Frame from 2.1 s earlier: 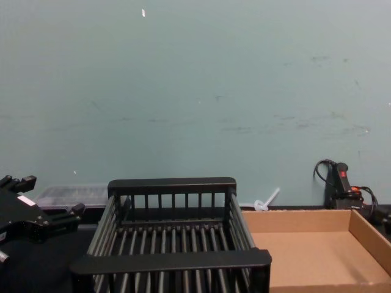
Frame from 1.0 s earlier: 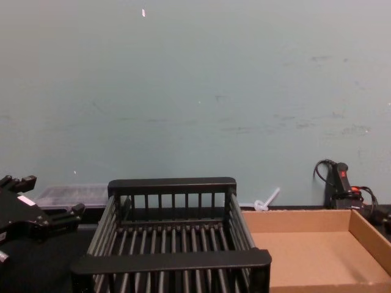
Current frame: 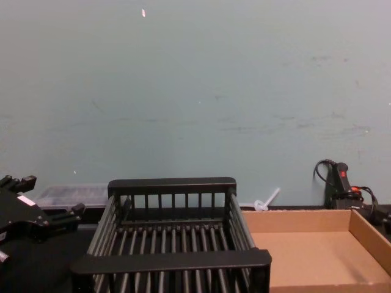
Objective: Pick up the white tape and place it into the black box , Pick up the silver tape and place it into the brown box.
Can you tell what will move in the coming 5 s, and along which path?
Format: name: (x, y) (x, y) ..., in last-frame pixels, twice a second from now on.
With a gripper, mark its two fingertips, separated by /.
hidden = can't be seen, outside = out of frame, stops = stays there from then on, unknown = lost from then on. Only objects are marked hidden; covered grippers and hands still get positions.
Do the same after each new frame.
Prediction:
right gripper: (385, 223)/(390, 198) (385, 223)/(390, 198) (385, 223)/(390, 198) (385, 223)/(390, 199) (367, 229)/(390, 208) (362, 261)/(390, 240) outside outside outside outside outside

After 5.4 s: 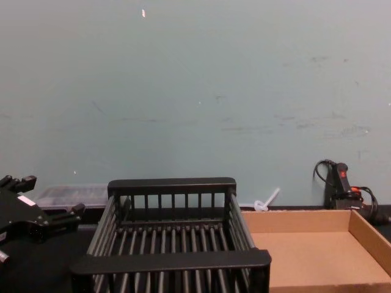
silver tape roll: hidden hidden hidden hidden hidden (342, 225) (325, 224) (308, 224) (306, 253) stops
right gripper: outside outside outside outside outside (346, 210)/(353, 204) (329, 211)/(336, 206) (312, 212)/(320, 207) (304, 214)/(320, 204) (296, 217)/(327, 200) (293, 218)/(331, 198)

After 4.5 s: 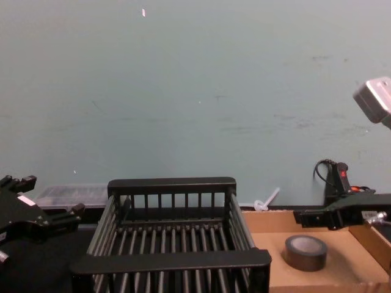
right gripper: (296, 217)/(327, 200) (293, 218)/(331, 198) (302, 220)/(340, 199) (316, 234)/(351, 214) (322, 256)/(353, 244) (286, 276)/(314, 267) (233, 291)/(254, 278) outside outside outside outside

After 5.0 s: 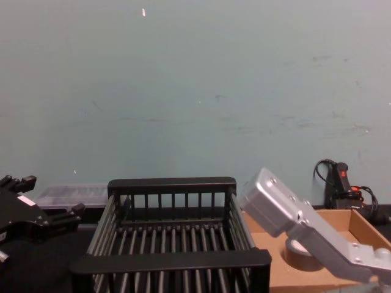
white tape roll: hidden hidden hidden hidden hidden hidden (179, 292) (183, 257) (190, 203) (190, 194) (192, 201)
right gripper: outside outside outside outside outside outside (190, 269)/(194, 258) (194, 234)/(199, 224) (201, 180)/(207, 173) (203, 176)/(210, 170) (206, 186)/(212, 179)

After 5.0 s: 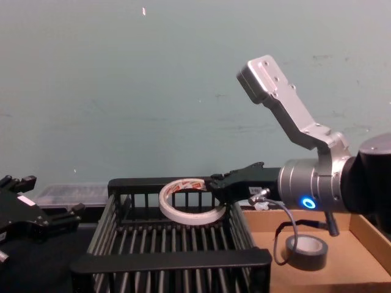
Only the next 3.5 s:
white tape roll: (192, 201) (199, 247) (202, 253) stops
right gripper: (206, 186)/(212, 179) (201, 186)/(214, 176) (192, 191)/(222, 172) (213, 185)/(248, 166) (235, 178)/(274, 159) (258, 185)/(300, 164) (283, 199)/(326, 176) (307, 214)/(352, 188)

